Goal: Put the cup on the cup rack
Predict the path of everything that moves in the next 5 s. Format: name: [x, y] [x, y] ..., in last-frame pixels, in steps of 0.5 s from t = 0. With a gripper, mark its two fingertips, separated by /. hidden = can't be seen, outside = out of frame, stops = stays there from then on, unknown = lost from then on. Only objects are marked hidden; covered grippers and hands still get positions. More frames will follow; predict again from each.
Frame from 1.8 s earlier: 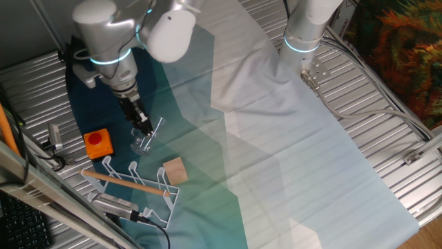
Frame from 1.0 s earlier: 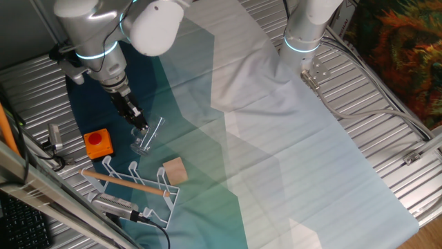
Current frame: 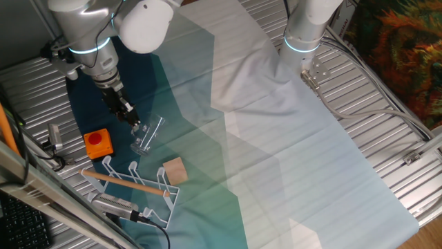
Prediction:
gripper: [135, 129]/[123, 122] [133, 130]/[122, 123] [133, 127]/[125, 123] [133, 128]/[125, 123] [131, 129]/[123, 125] [130, 133]/[122, 129] [130, 134]/[122, 130] [131, 134]/[123, 130] [132, 135]/[125, 131] [134, 137]/[127, 133] [132, 138]/[128, 136]

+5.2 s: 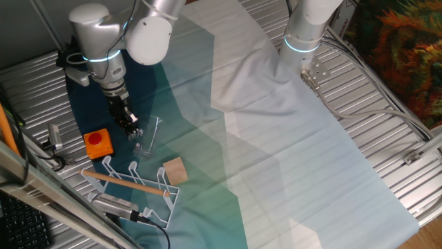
clear plastic cup: [146, 136] [146, 135] [147, 135] [147, 137] [144, 139] [145, 138] [148, 135] [152, 132] [161, 127] [173, 124] [176, 125]
gripper: [132, 139]/[129, 137] [133, 138]/[131, 137] [134, 138]/[132, 136] [133, 138]/[131, 137] [130, 140]/[128, 138] [131, 138]/[129, 137] [133, 134]/[131, 132] [139, 130]/[136, 128] [147, 125]/[144, 124] [158, 123]/[155, 121] [162, 124]/[159, 122]

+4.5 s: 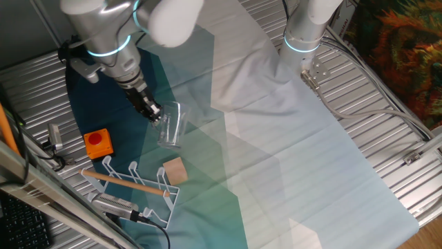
clear plastic cup: [173, 124] [176, 125] [178, 126] [178, 129] [176, 134] [174, 137] [173, 138] [173, 138] [176, 135] stops
gripper: [156, 123]/[153, 121] [162, 123]/[160, 122] [161, 126]/[158, 124] [161, 126]/[158, 124] [158, 131]/[156, 129] [156, 137]/[153, 135] stops

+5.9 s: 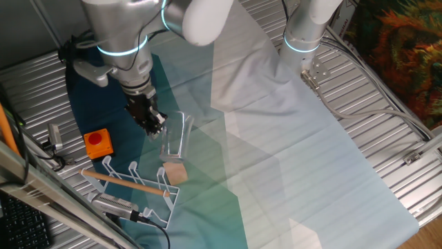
clear plastic cup: [175, 136] [176, 133] [171, 138] [169, 142] [168, 143] [168, 142] [169, 142] [169, 141] [168, 142] [157, 145] [150, 150]
gripper: [153, 135]/[150, 134] [152, 133]/[149, 131] [148, 138]/[145, 136] [145, 141]/[142, 139] [146, 141]/[143, 139] [145, 141]/[142, 139] [146, 140]/[142, 139] [146, 140]/[142, 139] [145, 140]/[142, 139] [129, 145]/[126, 144] [123, 151]/[120, 149]

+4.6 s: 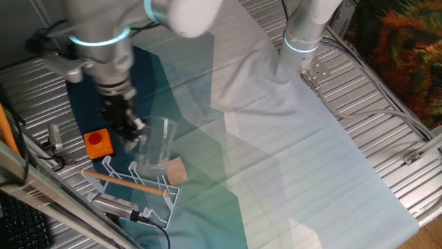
clear plastic cup: [155, 146] [148, 151] [146, 160] [146, 169] [145, 177] [147, 180] [148, 181] stops
gripper: [129, 145]/[126, 144] [123, 151]/[120, 149] [122, 157]/[118, 155] [122, 165]/[119, 163] [123, 173]/[120, 170] [124, 176]/[121, 174] [126, 175]/[124, 172] [125, 178]/[123, 176] stops

